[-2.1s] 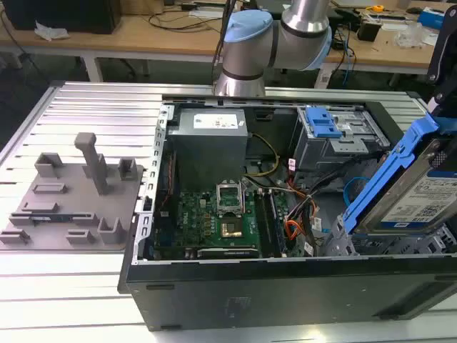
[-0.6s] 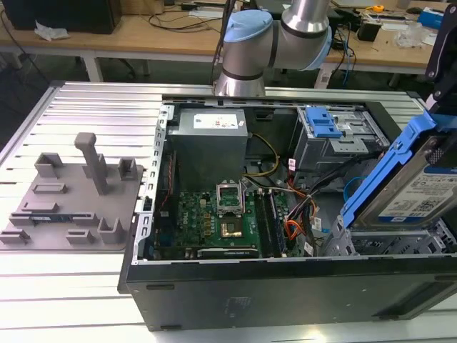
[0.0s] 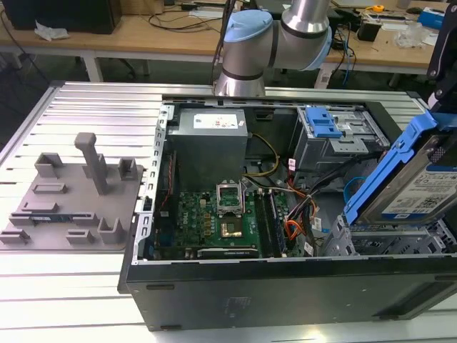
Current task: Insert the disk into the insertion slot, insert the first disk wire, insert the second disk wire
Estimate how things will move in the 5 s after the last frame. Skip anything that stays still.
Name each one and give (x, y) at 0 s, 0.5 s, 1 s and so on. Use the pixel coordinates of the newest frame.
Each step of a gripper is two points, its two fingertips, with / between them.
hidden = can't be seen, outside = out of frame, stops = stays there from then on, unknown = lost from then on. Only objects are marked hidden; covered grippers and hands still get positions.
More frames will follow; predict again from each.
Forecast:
gripper: (426, 139)/(442, 161) (432, 139)/(449, 161) (435, 140)/(452, 162) (435, 140)/(452, 162) (435, 140)/(452, 161) (435, 137)/(452, 158) (433, 134)/(449, 154) (431, 131)/(447, 151) (426, 130)/(441, 149) (424, 133)/(438, 152) (420, 137)/(434, 157)

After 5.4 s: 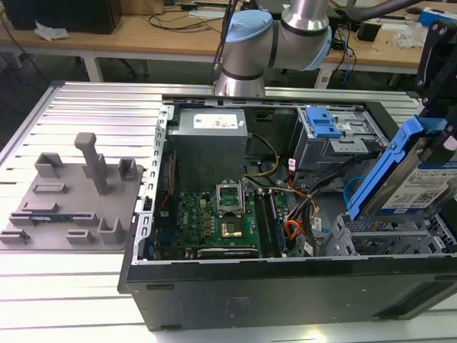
hard disk in blue caddy: (414, 175) (413, 177) (411, 180) (410, 182) (408, 185) (405, 190) (401, 196) (398, 201) (394, 208) (381, 225) (368, 240)
gripper: (418, 140)/(432, 160) (416, 143)/(430, 162) (415, 145)/(428, 165) (414, 149)/(427, 168) (411, 153)/(424, 172) (407, 159)/(420, 178) (403, 165)/(415, 184) (398, 171)/(410, 190) (394, 178)/(404, 197) (391, 171)/(409, 203) (390, 168)/(411, 205)

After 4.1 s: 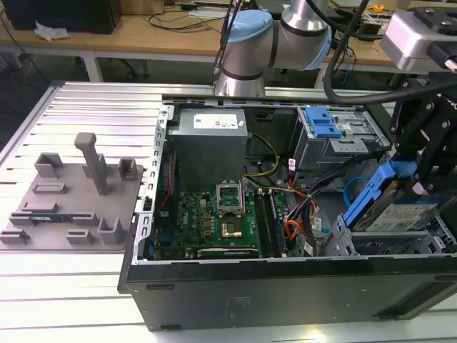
hard disk in blue caddy: (393, 209) (378, 229) (368, 240) stops
gripper: (393, 177)/(404, 197) (390, 168)/(411, 205) (390, 168)/(411, 205) (390, 168)/(411, 205) (390, 168)/(411, 205) (389, 167)/(410, 203) (389, 170)/(413, 203) (397, 183)/(426, 214) (384, 187)/(410, 219) (374, 179)/(399, 205) (377, 168)/(400, 190)

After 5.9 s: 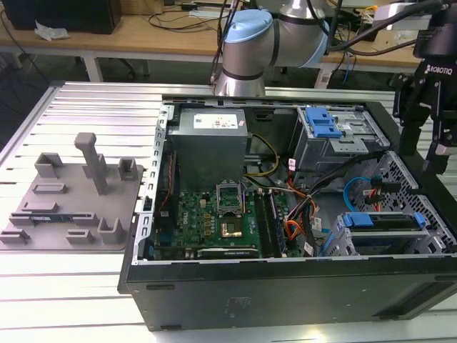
gripper: (407, 155)/(433, 172) (404, 157)/(427, 174) (396, 158)/(418, 175) (395, 159)/(416, 176) (392, 161)/(414, 176) (390, 164)/(411, 179) (388, 169)/(408, 185) (388, 180)/(403, 191) stops

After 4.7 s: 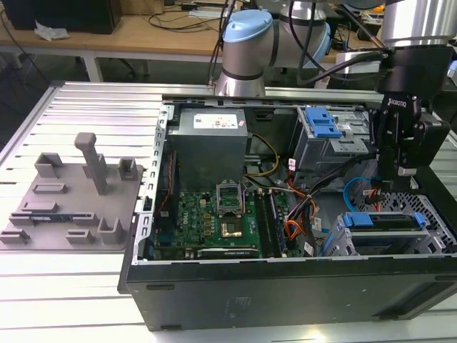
gripper: (385, 180)/(399, 191) (386, 180)/(400, 191) (387, 181)/(401, 191) (386, 181)/(400, 192) (385, 179)/(398, 189) (385, 179)/(395, 186) (385, 180)/(395, 188) (384, 180)/(395, 188) (388, 183)/(391, 185) (388, 184)/(391, 185) (392, 184)/(395, 185)

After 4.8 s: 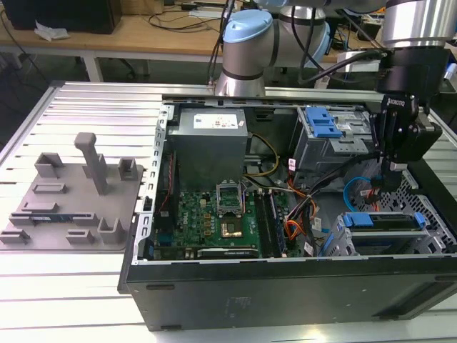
black disk power connector with coloured wires: (383, 188) (383, 188) (384, 189) (386, 190) (387, 192) (388, 193) (390, 193) (391, 193) (392, 193) stops
gripper: (389, 184)/(392, 185) (390, 183)/(393, 185) (392, 184)/(395, 186) (396, 189)/(398, 191) (394, 189)/(396, 192) (395, 193)/(397, 196) (396, 192)/(398, 195) (399, 192)/(401, 195) (401, 193)/(403, 196) stops

